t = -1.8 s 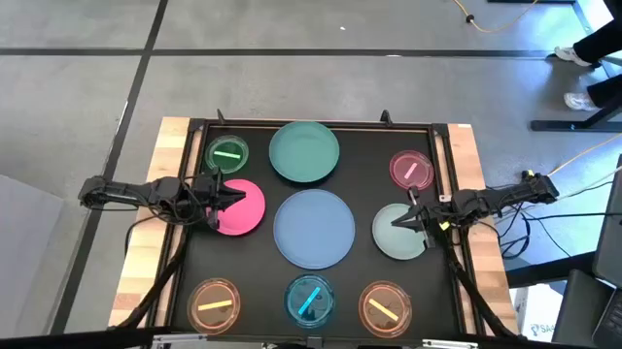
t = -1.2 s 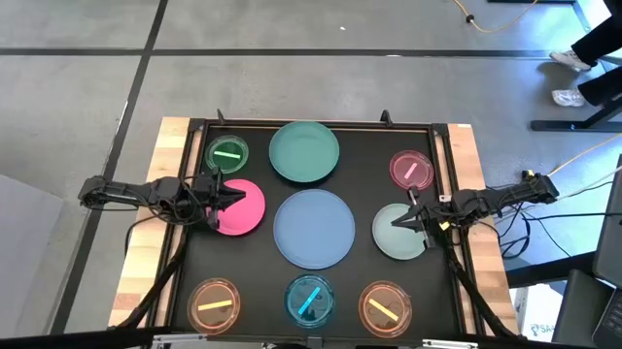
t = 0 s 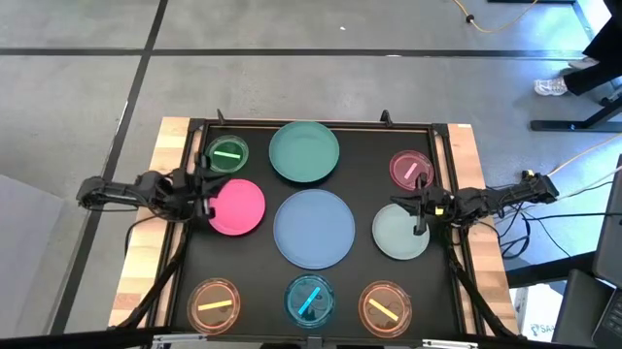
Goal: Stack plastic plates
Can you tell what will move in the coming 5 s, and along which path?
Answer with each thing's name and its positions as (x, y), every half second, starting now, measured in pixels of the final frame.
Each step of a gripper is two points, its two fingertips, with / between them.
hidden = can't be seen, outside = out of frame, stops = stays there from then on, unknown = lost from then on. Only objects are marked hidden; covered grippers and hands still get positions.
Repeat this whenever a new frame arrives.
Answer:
left gripper: (231, 175)/(231, 178) (248, 179)/(248, 182) (265, 182)/(265, 185) (279, 185)/(279, 188) (280, 184)/(280, 187) (280, 185)/(280, 188) (281, 183)/(281, 189) (291, 175)/(291, 181) (297, 172)/(296, 177) (296, 172)/(295, 181) (295, 172)/(295, 185)
right gripper: (390, 197)/(390, 200) (379, 204)/(379, 207) (368, 211)/(368, 214) (357, 219)/(358, 222) (361, 231)/(362, 234) (364, 241)/(366, 245) (357, 235)/(358, 246) (349, 222)/(348, 238) (341, 208)/(340, 223) (331, 192)/(330, 205) (321, 176)/(320, 187)

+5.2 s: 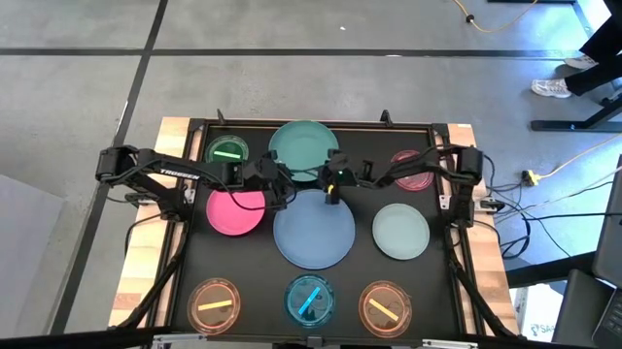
large teal plate: (304, 151) (310, 153) (316, 155) (313, 200) (313, 219) (314, 221) (314, 221) (313, 221) (309, 222) (303, 224) (303, 224)
pale mint plate: (400, 231) (400, 231) (400, 231) (400, 231) (400, 231) (401, 230) (401, 229) (396, 225) (377, 215) (380, 214) (383, 217)
right gripper: (317, 170)/(316, 180) (318, 177)/(317, 184) (319, 184)/(318, 188) (323, 232)/(322, 235) (327, 248)/(326, 253) (337, 246)/(337, 256) (370, 242)/(367, 254) (375, 242)/(373, 247) (367, 237)/(366, 241) (368, 235)/(366, 241) (364, 233)/(362, 244)

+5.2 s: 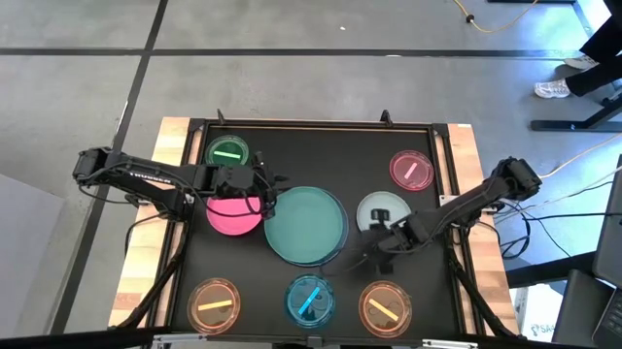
large teal plate: (303, 224) (303, 224) (303, 224) (306, 224) (309, 224) (311, 224) (314, 223) stops
bright pink plate: (236, 207) (236, 207) (236, 207) (236, 207) (236, 207) (239, 202) (242, 197) (251, 195) (284, 205) (317, 214) (316, 225)
left gripper: (290, 177)/(291, 188) (272, 164)/(274, 174) (246, 136)/(249, 145) (248, 139)/(251, 149) (249, 143)/(252, 152) (250, 144)/(253, 154) stops
right gripper: (363, 233)/(360, 245) (313, 220)/(312, 237) (268, 207)/(267, 222) (259, 211)/(258, 225) (249, 215)/(248, 227) (247, 217)/(246, 227) (247, 219)/(246, 226) (253, 223)/(252, 227) (286, 232)/(285, 235) (318, 240)/(317, 244) (321, 246)/(320, 253)

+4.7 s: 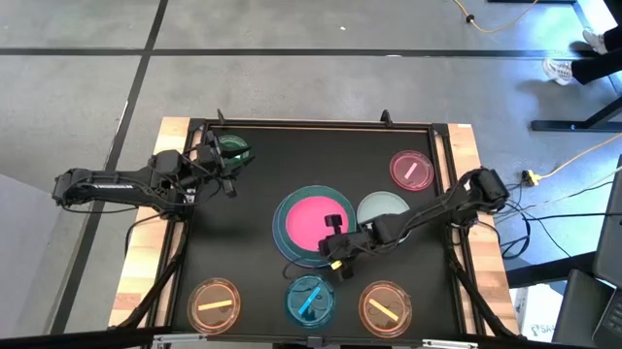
pale mint plate: (384, 218) (384, 218) (384, 218) (384, 218) (380, 217) (359, 214) (338, 211) (323, 215) (322, 222) stops
right gripper: (322, 248)/(321, 252) (320, 245)/(319, 253) (328, 234)/(328, 246) (358, 224)/(357, 239) (365, 228)/(364, 239) (354, 231)/(353, 239) (343, 233)/(342, 238) (334, 237)/(333, 240) (332, 241)/(332, 245) (331, 240)/(334, 251) (354, 244)/(358, 257)

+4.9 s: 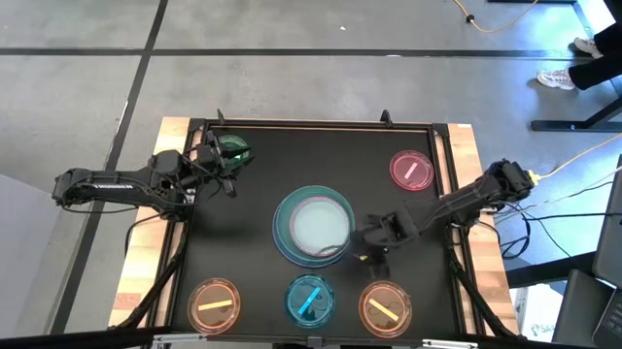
translucent orange plate: (385, 309) (385, 309) (385, 309) (373, 300) (351, 282) (326, 231) (322, 224) (322, 227) stops
right gripper: (351, 238)/(354, 251) (368, 268)/(375, 279) (370, 274)/(375, 283) (363, 267)/(367, 274) (351, 250)/(353, 254) (335, 206)/(336, 210) (329, 201)/(331, 205) (329, 202)/(329, 208) (329, 199)/(328, 211) (368, 180)/(368, 195) (378, 177)/(377, 192)

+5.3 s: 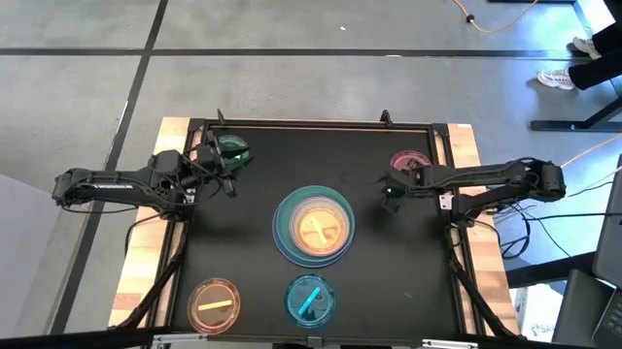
small translucent red plate: (411, 170) (411, 170) (411, 169) (410, 166) (398, 164) (369, 166) (341, 189) (324, 217) (321, 225) stops
right gripper: (384, 175)/(382, 190) (387, 170)/(387, 182) (391, 171)/(392, 179) (391, 172)/(392, 176) (384, 173)/(385, 177) (362, 180)/(363, 183) (343, 203)/(343, 207) (332, 230)/(333, 234) (329, 238)/(330, 243) (328, 237)/(330, 245) (320, 238)/(322, 252)

